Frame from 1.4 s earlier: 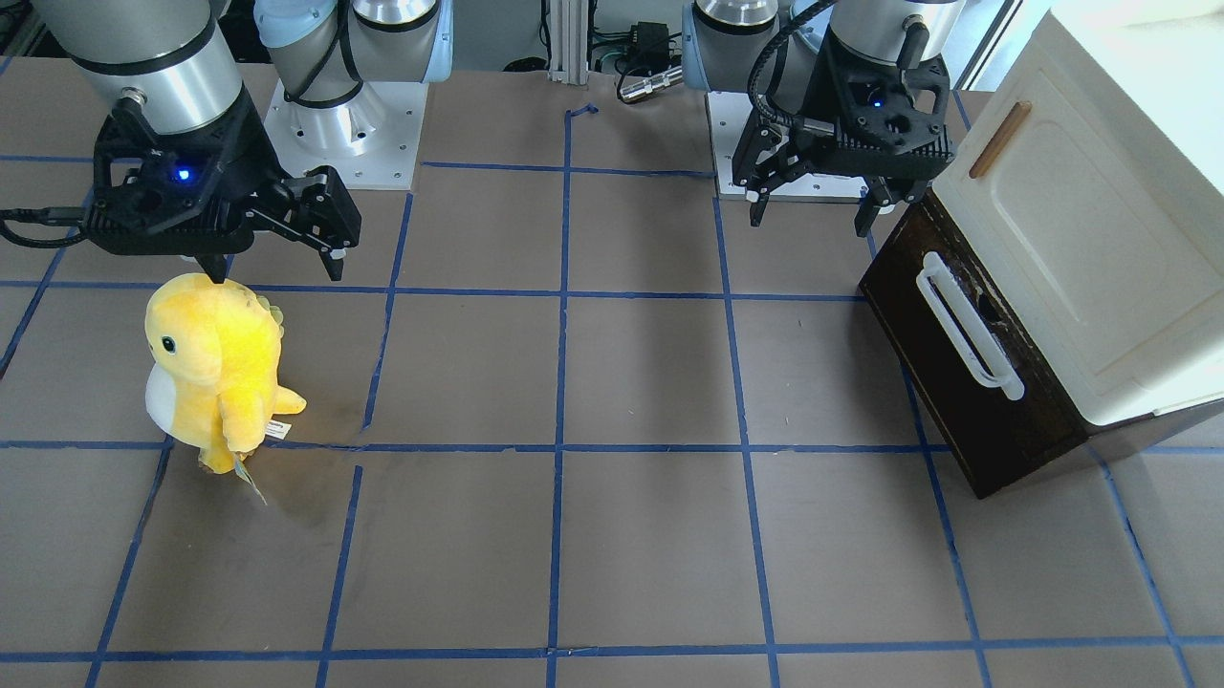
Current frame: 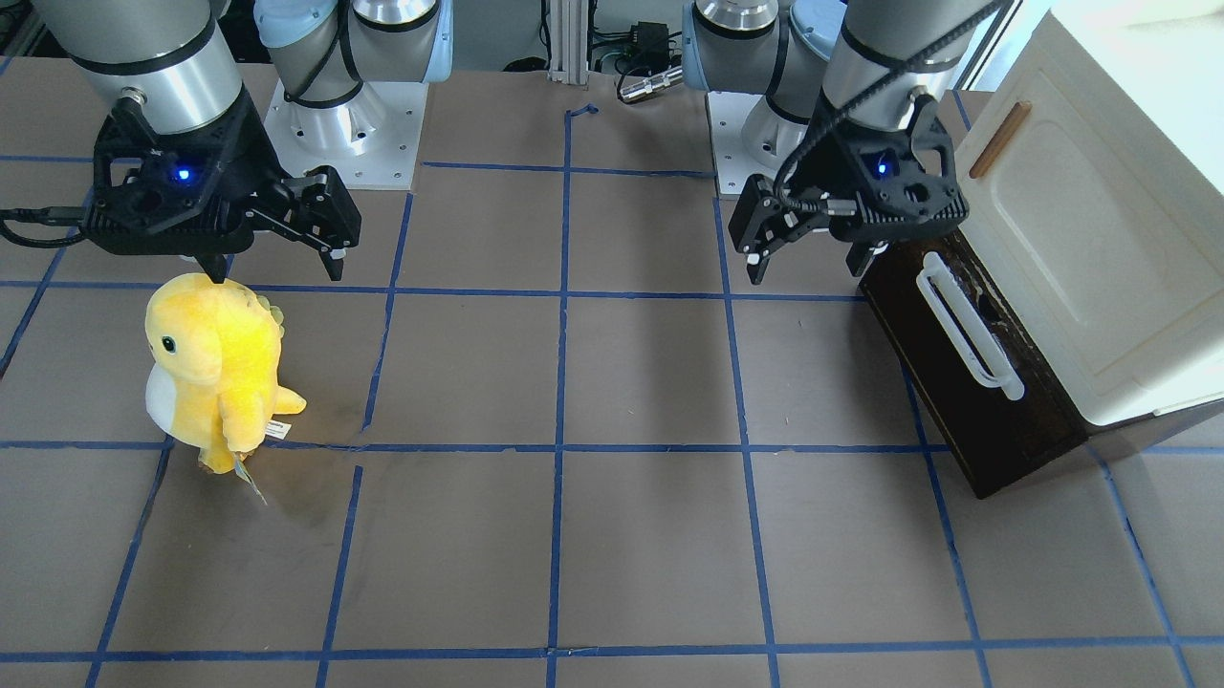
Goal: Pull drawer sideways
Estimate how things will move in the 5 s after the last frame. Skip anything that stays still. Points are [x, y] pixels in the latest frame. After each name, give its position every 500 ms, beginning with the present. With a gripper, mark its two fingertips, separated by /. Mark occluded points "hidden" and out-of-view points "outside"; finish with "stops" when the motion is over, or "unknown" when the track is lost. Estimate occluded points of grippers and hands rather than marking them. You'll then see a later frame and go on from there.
robot's left gripper: [847, 270]/[756, 277] [846, 332]/[769, 366] [867, 351]/[798, 393] [913, 335]/[847, 374] [932, 317]/[868, 354] [996, 315]/[932, 352] [999, 341]/[937, 372] [988, 345]/[927, 372] [988, 338]/[927, 362] stops

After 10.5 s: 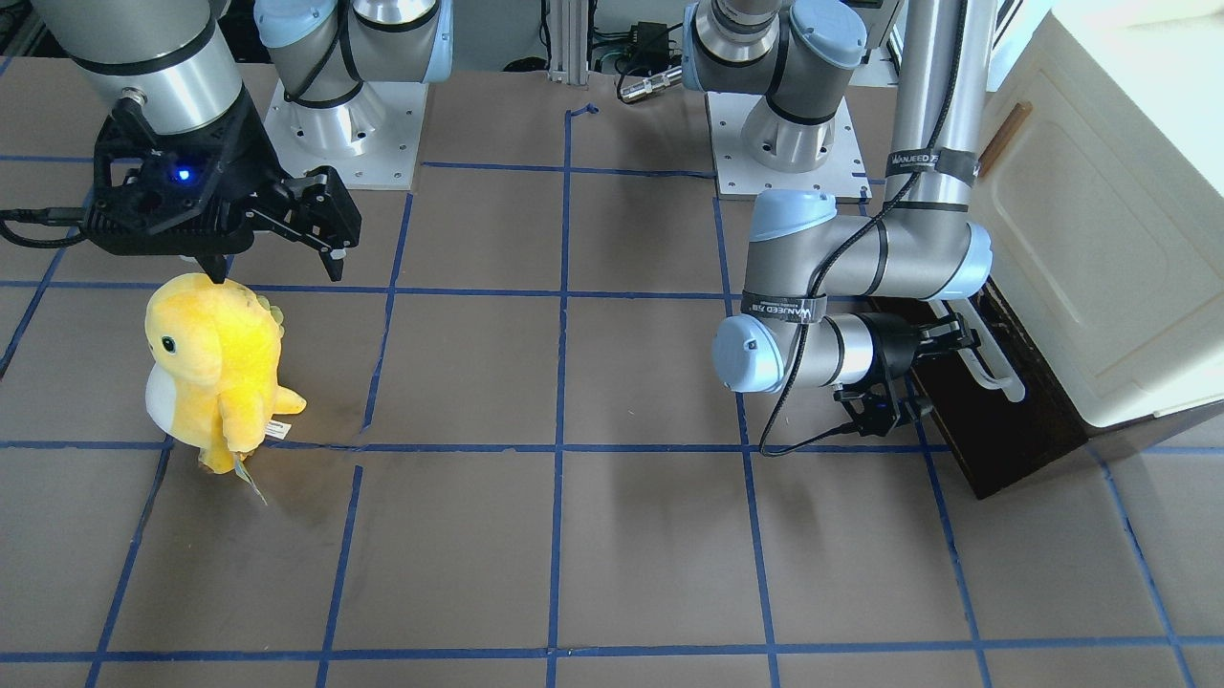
dark brown drawer with white handle: [1061, 312] [1059, 314] [1056, 316] [1052, 318] [1045, 319] [1038, 320] [1031, 322] [1024, 324] [1014, 327] [1002, 330] [990, 333]
robot's left gripper: [976, 338]/[962, 344] [977, 342]/[962, 348] [972, 347]/[958, 352] [966, 349]/[952, 354] [959, 351]/[945, 356] [953, 353]/[940, 359] [944, 356]/[930, 362] [937, 357]/[924, 363] [927, 360]/[914, 365] [909, 364]/[895, 370] [904, 365]/[891, 371]

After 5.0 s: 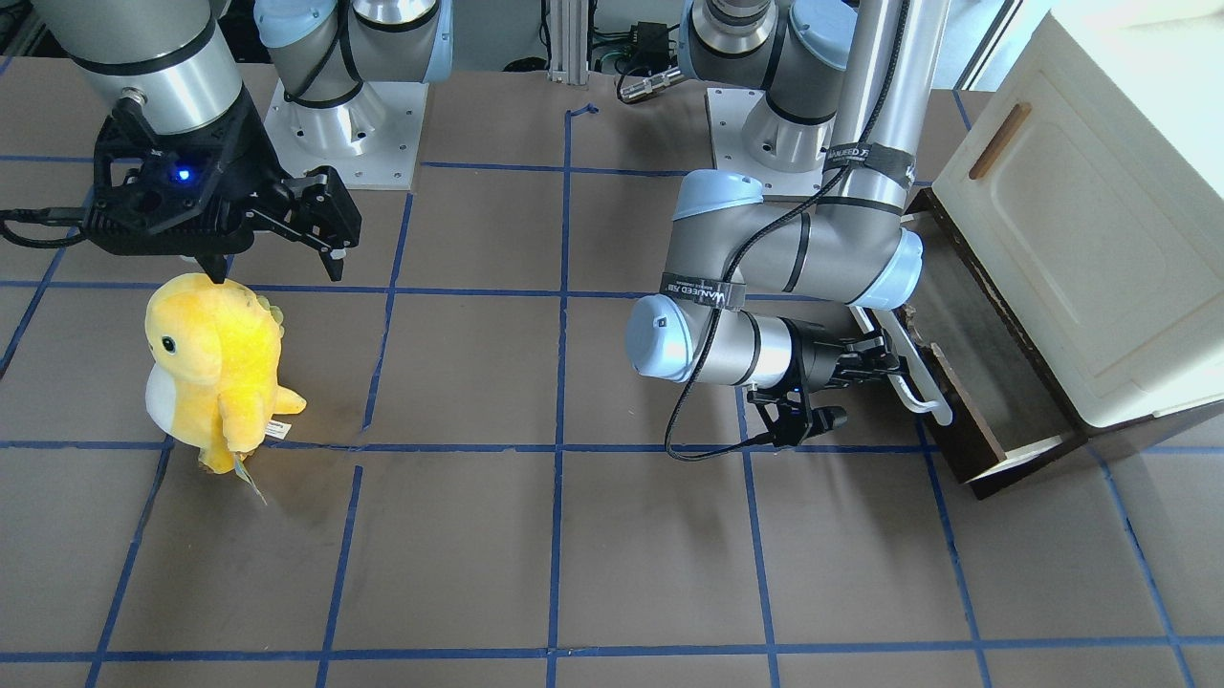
robot's left gripper: [905, 365]/[891, 371] [901, 366]/[887, 372] [899, 366]/[885, 372] [908, 362]/[875, 376] [890, 353]/[819, 380] [849, 320]/[765, 348] [848, 248]/[756, 273] [851, 219]/[758, 237] [857, 228]/[759, 230] [844, 237]/[746, 227] [836, 221]/[738, 209]

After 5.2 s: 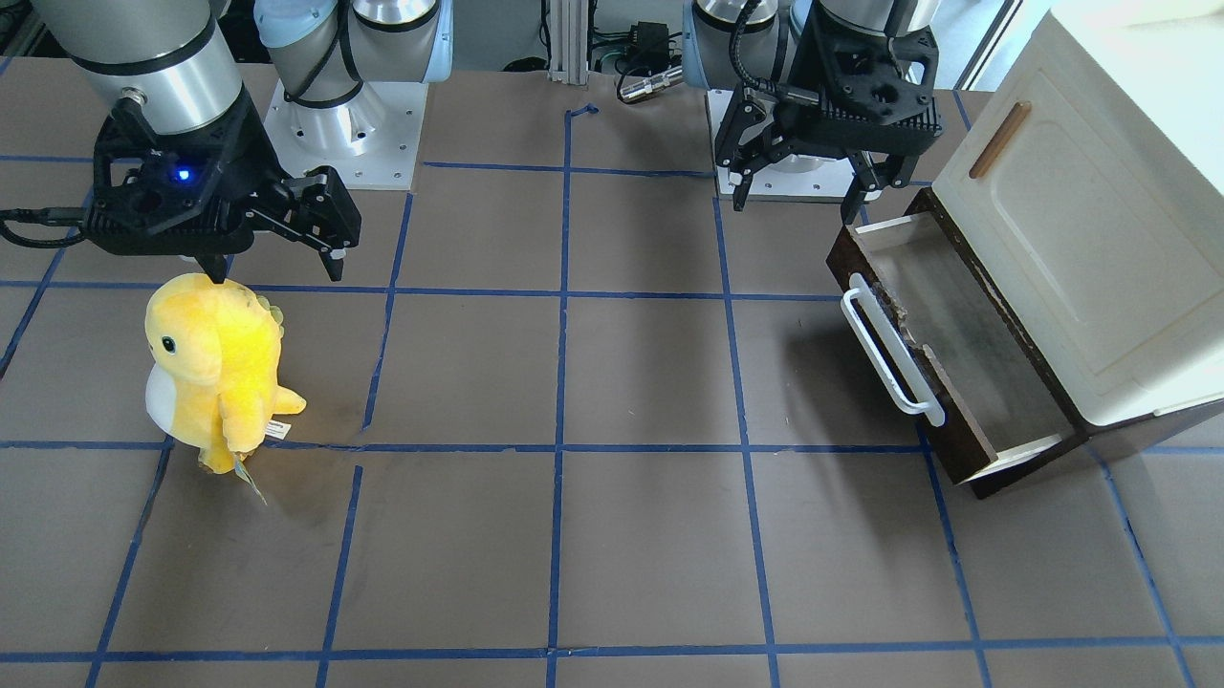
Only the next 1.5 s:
robot's left gripper: [840, 218]/[742, 207] [864, 212]/[767, 205] stops

